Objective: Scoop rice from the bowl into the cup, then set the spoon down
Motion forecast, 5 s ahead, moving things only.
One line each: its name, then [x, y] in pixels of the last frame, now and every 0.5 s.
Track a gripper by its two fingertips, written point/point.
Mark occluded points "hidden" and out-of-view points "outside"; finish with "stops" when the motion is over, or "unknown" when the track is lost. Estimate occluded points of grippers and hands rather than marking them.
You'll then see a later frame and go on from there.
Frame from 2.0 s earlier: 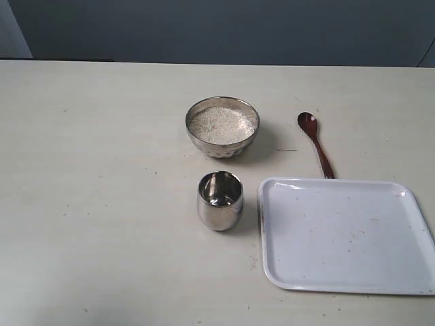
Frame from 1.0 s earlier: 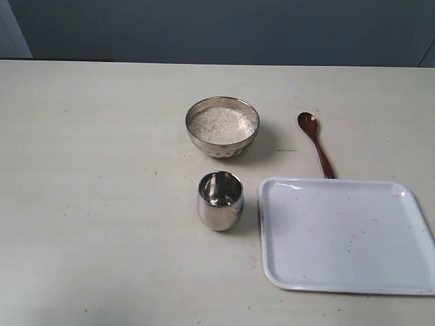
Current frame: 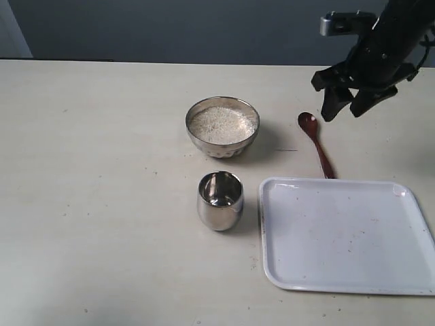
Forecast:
dark red wooden spoon: [317, 145] [317, 145] [317, 145] [317, 145] [320, 124] [319, 83] [288, 51] [257, 91] [262, 93] [260, 99] [258, 108]
robot's right gripper: [323, 119]/[352, 115] [312, 158]/[339, 154] [313, 168]/[339, 164] [308, 169]/[334, 163] [318, 172]/[327, 170] [330, 99]/[338, 94] [309, 50]/[310, 38] [287, 83]/[285, 72] [290, 82]/[285, 73] [286, 89]/[281, 80] [286, 104]/[281, 96]

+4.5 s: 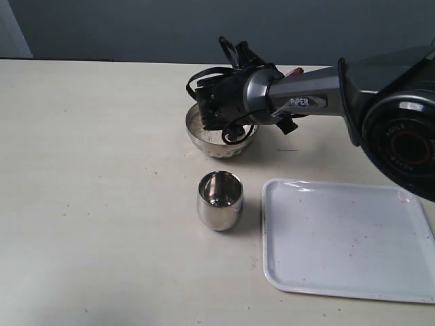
dark red wooden spoon: [260, 99] [258, 108] [255, 117] [254, 124] [248, 132] [245, 131] [246, 127] [250, 121] [247, 120] [246, 117] [249, 112]
robot's right gripper: [286, 89]/[281, 80] [286, 104]/[281, 96] [283, 120]/[279, 111] [283, 124]/[280, 115] [276, 132]/[273, 123] [272, 133]/[269, 124] [277, 125]/[275, 116] [277, 128]/[277, 119] [273, 130]/[273, 121] [274, 125]/[275, 116] [276, 127]/[278, 118]

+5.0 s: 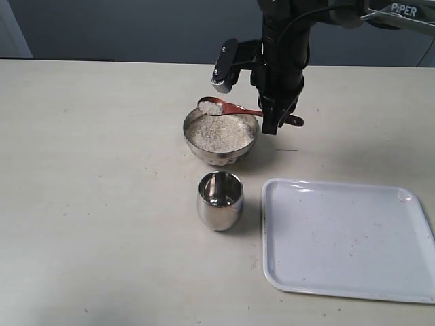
dark red wooden spoon: [249, 112] [262, 125] [274, 138] [282, 152] [281, 170] [281, 183] [281, 181] [279, 179] [280, 174] [277, 172] [279, 169]
robot's right gripper: [276, 127]/[278, 118] [286, 143]/[288, 134] [302, 156]/[304, 147] [314, 179]/[316, 169] [306, 205]/[307, 194] [315, 199]/[315, 187] [315, 197]/[316, 185] [313, 193]/[313, 181] [315, 185]/[315, 173] [312, 181]/[311, 168] [313, 177]/[311, 164]

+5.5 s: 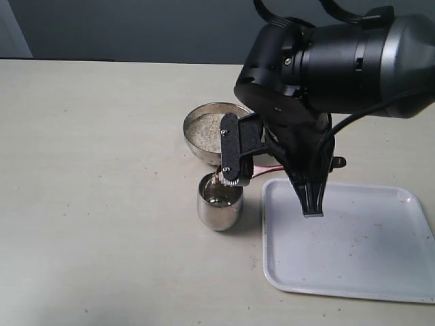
dark red wooden spoon: [279, 168] [275, 167] [273, 165] [273, 162] [274, 154] [280, 154] [278, 157] [271, 156] [271, 153] [272, 149] [266, 138]
robot's right gripper: [314, 176]/[312, 163] [311, 170]/[309, 158] [307, 171]/[304, 158] [307, 165]/[304, 152] [309, 156]/[306, 144] [326, 159]/[321, 147] [313, 156]/[308, 143] [305, 150]/[299, 138] [303, 143]/[296, 131] [310, 132]/[303, 121] [309, 135]/[304, 123]

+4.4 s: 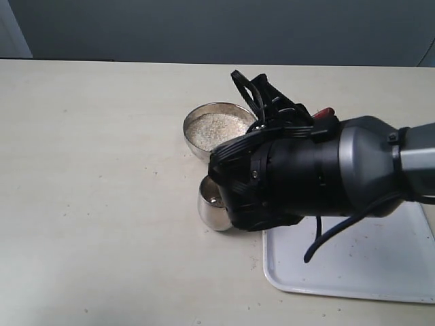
dark red wooden spoon: [273, 151] [267, 140] [261, 129] [255, 118] [287, 165] [319, 212] [345, 250] stops
robot's right gripper: [310, 133]/[303, 121] [309, 132]/[303, 120] [315, 182]/[319, 168] [270, 157]/[281, 150] [328, 215]/[341, 215] [345, 279]/[358, 280] [336, 280]/[361, 282] [332, 232]/[367, 232] outside outside outside

